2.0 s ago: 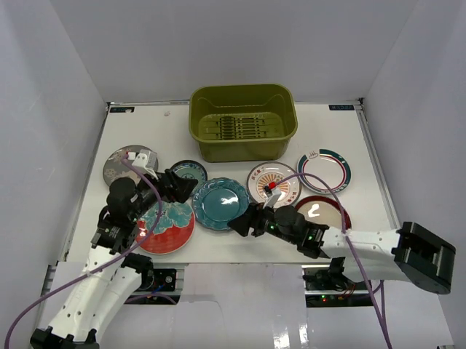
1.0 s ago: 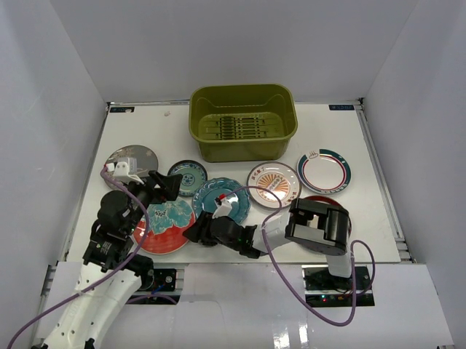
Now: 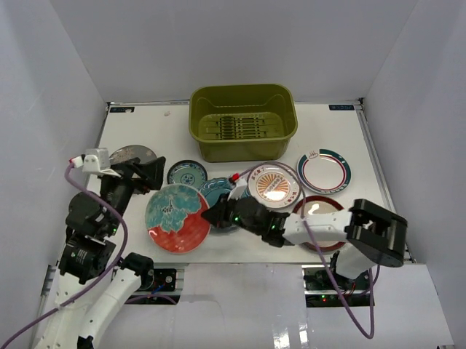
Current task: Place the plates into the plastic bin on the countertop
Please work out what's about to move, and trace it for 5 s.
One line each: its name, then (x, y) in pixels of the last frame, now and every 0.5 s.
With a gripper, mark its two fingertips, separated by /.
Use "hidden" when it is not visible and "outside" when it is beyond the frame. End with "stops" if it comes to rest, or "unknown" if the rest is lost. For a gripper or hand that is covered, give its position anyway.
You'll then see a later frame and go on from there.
red and teal floral plate: (178, 218) (237, 109) (236, 107) (233, 123) (230, 127) (230, 127) (230, 127) (230, 127) hidden hidden (230, 127)
teal scalloped plate: (221, 204) (221, 204) (221, 204) (221, 204) (222, 203) (222, 205) (223, 213) (231, 214) (231, 177) (229, 116) (230, 116)
robot's left gripper: (139, 157)/(164, 156) (164, 176)/(183, 173) (186, 216)/(202, 208) (190, 217)/(204, 208) (195, 213)/(202, 207) (199, 204)/(199, 204) (201, 216)/(201, 216) (206, 209)/(206, 209) (201, 191)/(211, 190) (171, 178)/(191, 180) (172, 180)/(193, 181)
robot's right gripper: (202, 212)/(203, 212) (261, 113)/(262, 113) (256, 104)/(257, 105) (245, 117)/(257, 120) (238, 113)/(255, 113) (245, 178)/(259, 175) (249, 212)/(261, 211) (250, 211)/(261, 209) (250, 197)/(251, 197) (253, 107)/(254, 107) (249, 104)/(250, 104)

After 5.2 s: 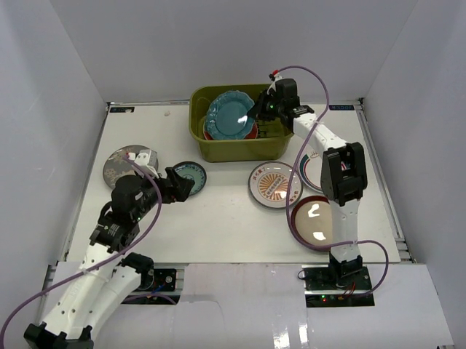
teal scalloped plate: (231, 116) (231, 124) stops
grey reindeer plate: (130, 169) (130, 169) (130, 169) (130, 169) (132, 167) (142, 163) (163, 160) (186, 163) (199, 167) (220, 150) (242, 119)
robot's left gripper: (173, 180)/(193, 181) (181, 180)/(200, 174) (145, 186)/(156, 169) (137, 201)/(142, 183) (136, 188)/(137, 184) (133, 180)/(134, 177) (146, 170)/(146, 168) (165, 169)/(166, 167) (178, 174)/(179, 172) (173, 171)/(179, 166) (189, 193)/(198, 188)
robot's right gripper: (248, 113)/(249, 113) (248, 123)/(254, 125) (247, 109)/(265, 111) (250, 119)/(265, 117) (246, 160)/(256, 156) (239, 184)/(247, 176) (226, 182)/(236, 175) (219, 177)/(231, 177) (217, 176)/(224, 180) (234, 185)/(234, 185) (268, 116)/(269, 116)

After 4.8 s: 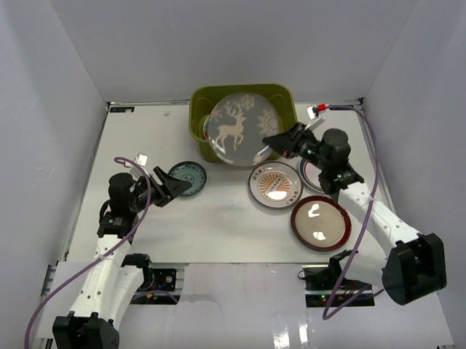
grey reindeer plate: (243, 129) (240, 101) (239, 118) (242, 124) stops
beige plate with dark red rim: (321, 223) (321, 223) (321, 223) (321, 223) (321, 224) (315, 227) (272, 220) (255, 210) (243, 176) (235, 106) (236, 116)
robot's left gripper: (183, 190)/(191, 184) (217, 211)/(228, 209) (247, 228)/(261, 230) (272, 226)/(289, 229) (290, 217)/(302, 218) (287, 221)/(287, 221) (241, 217)/(241, 217) (226, 203)/(226, 203) (200, 179)/(220, 179) (201, 210)/(221, 211) (208, 218)/(228, 218)
robot's right gripper: (263, 140)/(263, 140) (257, 107)/(258, 107) (254, 123)/(256, 123) (255, 124)/(273, 126) (263, 128)/(282, 130) (275, 153)/(294, 152) (278, 181)/(296, 177) (276, 207)/(279, 206) (267, 172)/(267, 172) (257, 102)/(258, 103) (256, 118)/(258, 118)

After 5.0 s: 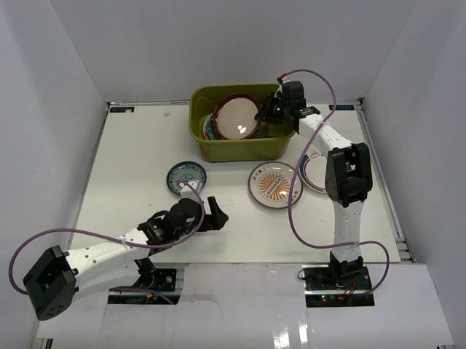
small blue patterned plate: (186, 178) (186, 178) (186, 178) (188, 178) (193, 157) (216, 113) (246, 119) (243, 123) (240, 123) hidden hidden
orange sunburst plate: (275, 185) (275, 185) (275, 185) (275, 185) (274, 186) (270, 188) (270, 168) (270, 129) (255, 113) (236, 123) (237, 123)
robot's left gripper: (207, 216)/(226, 216) (182, 198)/(202, 191) (164, 196)/(177, 184) (172, 187)/(173, 186) (168, 174)/(168, 174) (201, 102)/(201, 102) (230, 114)/(230, 114) (215, 120)/(234, 115) (178, 97)/(200, 88) (171, 157)/(193, 157) (176, 179)/(198, 185)
robot's right gripper: (255, 117)/(259, 118) (251, 104)/(269, 107) (286, 169)/(289, 169) (301, 187)/(313, 193) (293, 194)/(299, 198) (293, 201)/(293, 201) (299, 171)/(299, 171) (300, 128)/(300, 128) (281, 110)/(281, 110) (260, 104)/(278, 110) (342, 162)/(358, 178)

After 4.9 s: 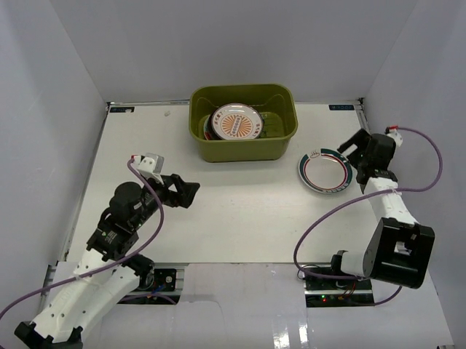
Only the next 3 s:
white plate with green and red rim: (325, 171) (322, 168) (318, 108) (259, 112) (241, 123) stops
robot's left gripper: (176, 176)/(198, 182) (174, 178)/(197, 184) (171, 177)/(194, 182) (170, 177)/(193, 180) (168, 177)/(192, 179) (165, 162)/(190, 162) (155, 160)/(179, 159)
robot's right gripper: (341, 146)/(358, 161) (341, 180)/(345, 184) (357, 136)/(357, 136) (274, 104)/(274, 104) (252, 100)/(269, 106) (283, 120)/(305, 118) (313, 157)/(336, 155)

